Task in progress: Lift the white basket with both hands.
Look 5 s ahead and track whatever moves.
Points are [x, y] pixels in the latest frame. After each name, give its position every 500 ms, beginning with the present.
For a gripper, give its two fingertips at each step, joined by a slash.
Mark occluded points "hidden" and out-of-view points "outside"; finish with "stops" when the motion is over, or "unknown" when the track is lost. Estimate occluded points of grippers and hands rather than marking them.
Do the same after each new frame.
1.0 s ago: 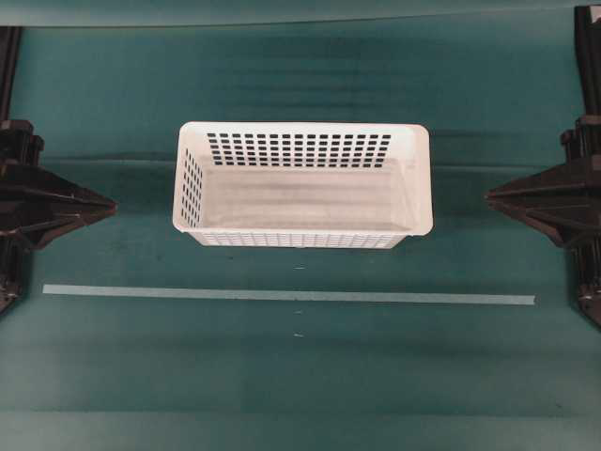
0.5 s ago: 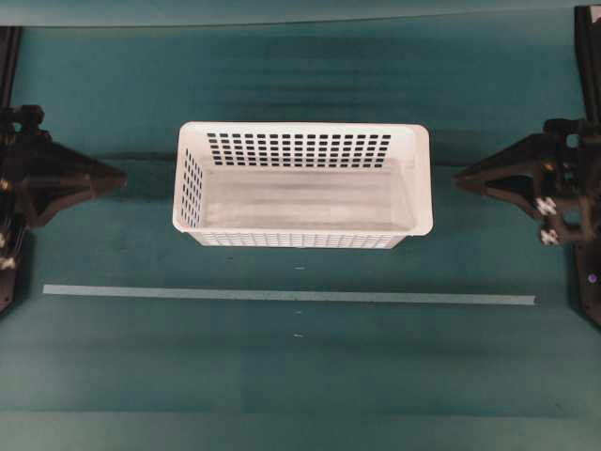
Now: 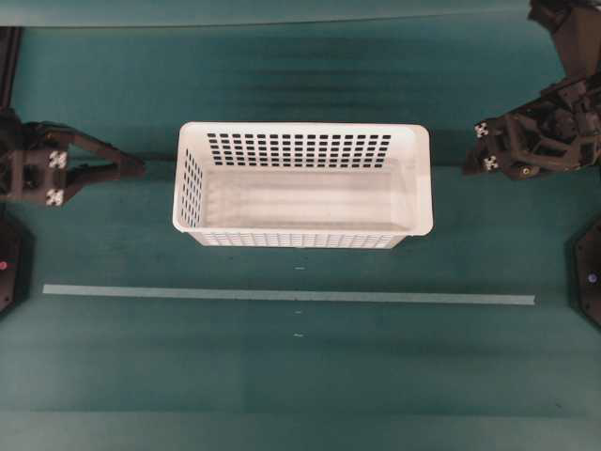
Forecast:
white perforated plastic basket: [302, 184] [302, 184] [302, 184] [302, 184] [302, 184] [302, 184] [302, 184] [300, 183] [299, 185] [301, 196] [301, 223]
robot's left gripper: [147, 163]/[147, 163] [155, 175]/[155, 175] [152, 172]/[164, 173] [142, 177]/[192, 180] [171, 178]/[222, 178] [184, 189]/[236, 191] [185, 189]/[235, 192] [206, 190]/[215, 190] [203, 187]/[211, 188] [202, 192]/[211, 192] [203, 227]/[212, 227]
robot's right gripper: [461, 164]/[461, 164] [479, 162]/[479, 162] [456, 157]/[469, 156] [397, 156]/[455, 161] [383, 186]/[442, 188] [378, 193]/[436, 194] [377, 194]/[430, 195] [393, 193]/[405, 193] [392, 194]/[405, 194] [396, 203]/[409, 203] [396, 240]/[409, 240]

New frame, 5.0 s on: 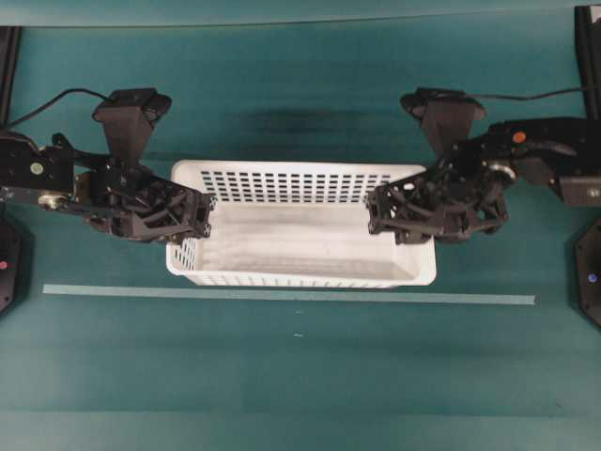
white perforated plastic basket: [300, 224] [300, 247] [300, 265] [300, 270] [300, 275] [299, 279] [299, 281] [299, 282] [298, 287] stops
robot's left gripper: [203, 227]/[212, 228] [200, 251]/[209, 252] [199, 268]/[207, 269] [198, 271]/[207, 272] [196, 279]/[205, 280] [189, 281]/[198, 282] [189, 278]/[198, 279] [196, 279]/[204, 280] [177, 272]/[222, 278] [172, 266]/[216, 272] [157, 248]/[191, 253]
robot's right gripper: [396, 241]/[409, 240] [398, 267]/[410, 267] [398, 286]/[410, 284] [397, 290]/[410, 289] [397, 295]/[409, 294] [397, 297]/[410, 296] [400, 302]/[413, 301] [397, 300]/[411, 298] [381, 298]/[438, 288] [384, 269]/[441, 258] [379, 240]/[429, 227]

